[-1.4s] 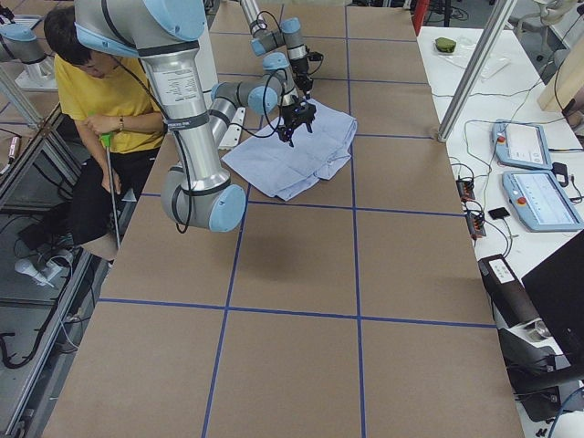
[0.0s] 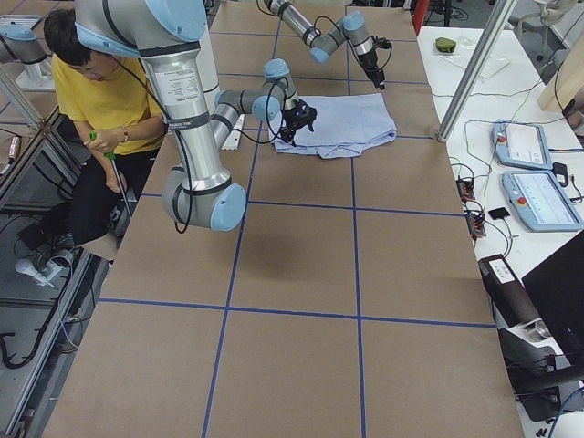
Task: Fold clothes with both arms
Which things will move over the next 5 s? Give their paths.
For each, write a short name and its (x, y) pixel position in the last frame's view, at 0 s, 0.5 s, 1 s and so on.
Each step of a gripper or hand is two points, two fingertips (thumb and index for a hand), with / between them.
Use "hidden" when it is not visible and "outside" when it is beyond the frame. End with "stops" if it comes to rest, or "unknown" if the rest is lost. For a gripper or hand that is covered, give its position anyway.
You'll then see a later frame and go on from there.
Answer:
hand on the left: (88, 143)/(94, 152) (86, 148)/(90, 156) (85, 152)/(86, 160) stops
robot's left gripper: (378, 88)/(381, 89) (361, 72)/(370, 74) (360, 70)/(369, 73) (360, 70)/(369, 73) (360, 70)/(369, 73) (360, 70)/(369, 73) (360, 70)/(369, 73) (360, 71)/(369, 72) (354, 71)/(364, 71) (320, 77)/(331, 77) (292, 88)/(302, 88)
robot's right gripper: (311, 132)/(295, 146) (298, 130)/(282, 144) (283, 131)/(266, 143) (281, 134)/(264, 146) (282, 136)/(266, 147) (287, 133)/(272, 144) (287, 136)/(272, 146) (283, 140)/(278, 143) (281, 139)/(281, 139) (279, 135)/(278, 136) (275, 135)/(274, 136)

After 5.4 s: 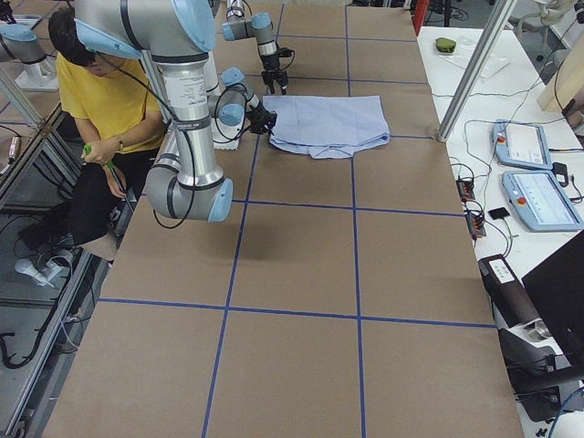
light blue shirt: (327, 126) (326, 126) (326, 125) (325, 125) (319, 124) (324, 124) (333, 126) (338, 126) (341, 126) stops
robot's left gripper: (274, 94)/(285, 95) (265, 99)/(274, 100) (265, 101)/(271, 101) (264, 97)/(264, 97) (259, 82)/(259, 82) (275, 66)/(275, 66) (308, 70)/(308, 70) (339, 73)/(340, 73) (354, 81)/(354, 81) (358, 87)/(359, 87) (362, 80)/(370, 80)
robot's right gripper: (273, 136)/(272, 136) (273, 135)/(272, 136) (273, 134)/(272, 134) (272, 135)/(271, 135) (267, 124)/(267, 125) (289, 112)/(288, 113) (324, 108)/(324, 108) (357, 111)/(356, 112) (370, 113)/(369, 113) (376, 118)/(370, 122) (392, 112)/(375, 124)

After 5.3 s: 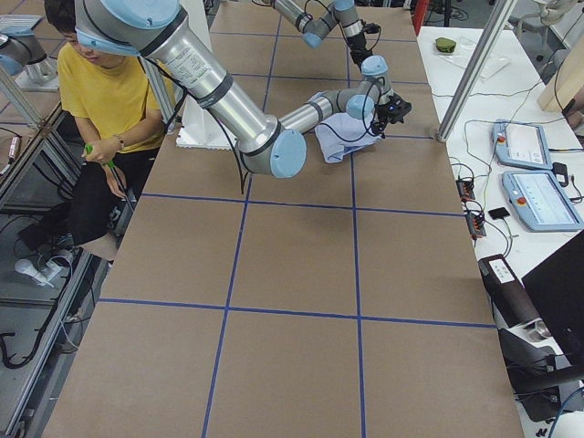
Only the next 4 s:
robot's left gripper: (363, 72)/(371, 73) (360, 44)/(360, 49) (359, 12)/(352, 20) outside/(346, 3) outside/(345, 1) outside/(341, 0) stops
robot's right gripper: (401, 125)/(384, 139) (407, 171)/(395, 191) (393, 244)/(392, 271) (382, 279)/(385, 312) (378, 271)/(381, 305) (368, 276)/(371, 309) (361, 277)/(363, 311) (347, 276)/(349, 310) (334, 272)/(336, 304)

